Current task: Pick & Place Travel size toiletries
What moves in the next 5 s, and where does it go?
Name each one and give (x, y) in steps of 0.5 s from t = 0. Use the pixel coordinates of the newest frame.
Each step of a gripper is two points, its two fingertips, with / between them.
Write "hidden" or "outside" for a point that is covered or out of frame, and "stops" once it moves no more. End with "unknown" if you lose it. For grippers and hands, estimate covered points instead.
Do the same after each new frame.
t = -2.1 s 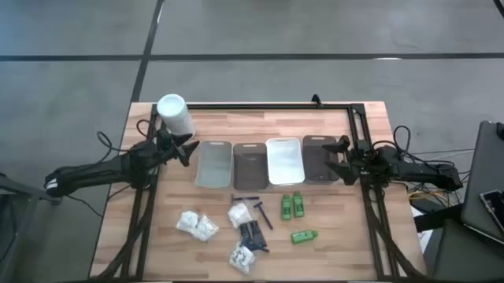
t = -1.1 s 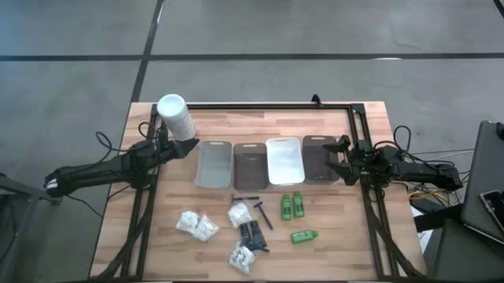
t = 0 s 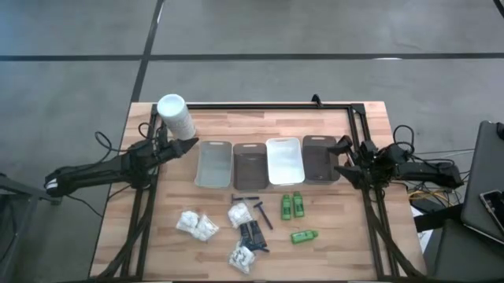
robot's right gripper: (333, 167)/(325, 150) (323, 178)/(314, 164) (326, 201)/(314, 190) (325, 198)/(312, 187) (316, 201)/(301, 189) (302, 221)/(299, 212) (304, 244)/(304, 239) (307, 247)/(312, 234) (317, 246)/(313, 227) (312, 246)/(309, 227) (310, 245)/(307, 226)

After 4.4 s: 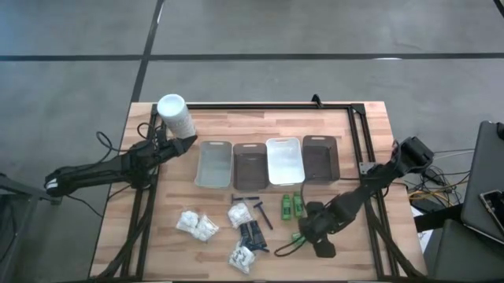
small green bottle: (303, 237) (303, 237) (303, 236) (303, 235) (307, 230) (312, 212) (316, 188) (321, 164) (322, 158) (319, 162) hidden
robot's right gripper: (313, 247)/(310, 227) (311, 245)/(308, 226) (309, 242)/(307, 228) (309, 241)/(308, 233) (313, 236)/(314, 228) (314, 227)/(318, 221) (311, 204)/(317, 201) (319, 164)/(325, 165) (315, 164)/(321, 165) (312, 165)/(321, 167) (302, 160)/(314, 160)

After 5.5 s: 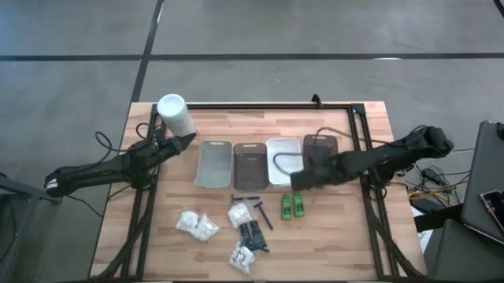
small green bottle: (298, 204) (298, 204) (298, 204) (299, 204) (301, 205) (302, 205) (309, 194) (317, 176) (325, 161) stops
robot's left gripper: (193, 136)/(197, 135) (193, 137)/(197, 135) (193, 137)/(197, 135) (194, 137)/(197, 135) (194, 137)/(197, 134) (194, 137)/(197, 134) (194, 137)/(197, 134) (194, 137)/(197, 134) (194, 137)/(197, 134) (193, 134)/(195, 130) (203, 157)/(205, 161)
robot's right gripper: (296, 183)/(310, 181) (292, 205)/(308, 203) (294, 209)/(308, 208) (300, 209)/(310, 206) (301, 210)/(307, 206) (300, 217)/(305, 213) (313, 181)/(320, 181) (321, 166)/(328, 167) (319, 164)/(331, 164) (307, 162)/(322, 161) (301, 173)/(315, 170)

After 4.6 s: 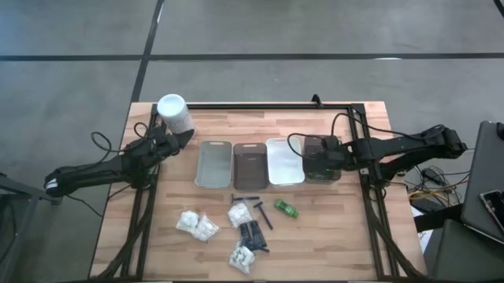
robot's left gripper: (196, 135)/(197, 132) (203, 160)/(204, 166) (220, 186)/(220, 196) (233, 199)/(232, 210) (241, 208)/(239, 219) (256, 229)/(252, 241) (261, 240)/(257, 251) (258, 238)/(255, 248) (255, 238)/(252, 247) (252, 239)/(251, 242) (251, 236)/(250, 238)
robot's right gripper: (306, 163)/(320, 161) (301, 176)/(314, 172) (303, 191)/(316, 185) (297, 209)/(310, 201) (290, 223)/(301, 215) (290, 220)/(305, 211) stops

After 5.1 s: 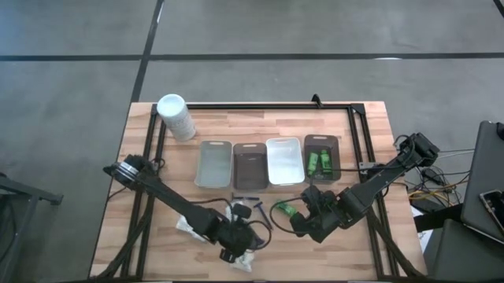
dark blue razor: (250, 244) (225, 197) (213, 159) (214, 166) (217, 171) stops
robot's left gripper: (249, 233)/(248, 235) (231, 176)/(232, 177) (213, 161)/(214, 161) (211, 164)/(215, 163) (226, 175)/(228, 180) (233, 208)/(232, 216) (255, 219)/(251, 226) (267, 213)/(263, 219) (266, 210)/(262, 216) (264, 209)/(260, 215) (259, 213)/(257, 216)

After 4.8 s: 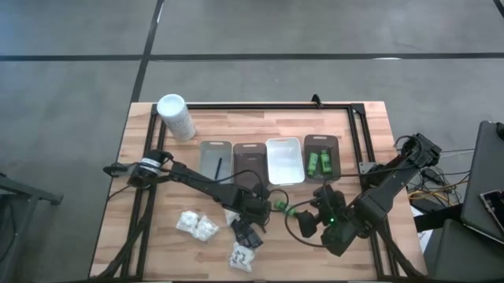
dark blue razor: (259, 219) (261, 218) (236, 181) (220, 160) (216, 162) stops
robot's left gripper: (259, 211)/(256, 217) (259, 214)/(258, 216) (243, 176)/(244, 178) (214, 166)/(215, 166) (210, 165)/(214, 164) (228, 175)/(229, 181) (242, 203)/(242, 207) (250, 201)/(250, 201) (251, 181)/(251, 182) (255, 201)/(254, 208) (257, 198)/(256, 210)

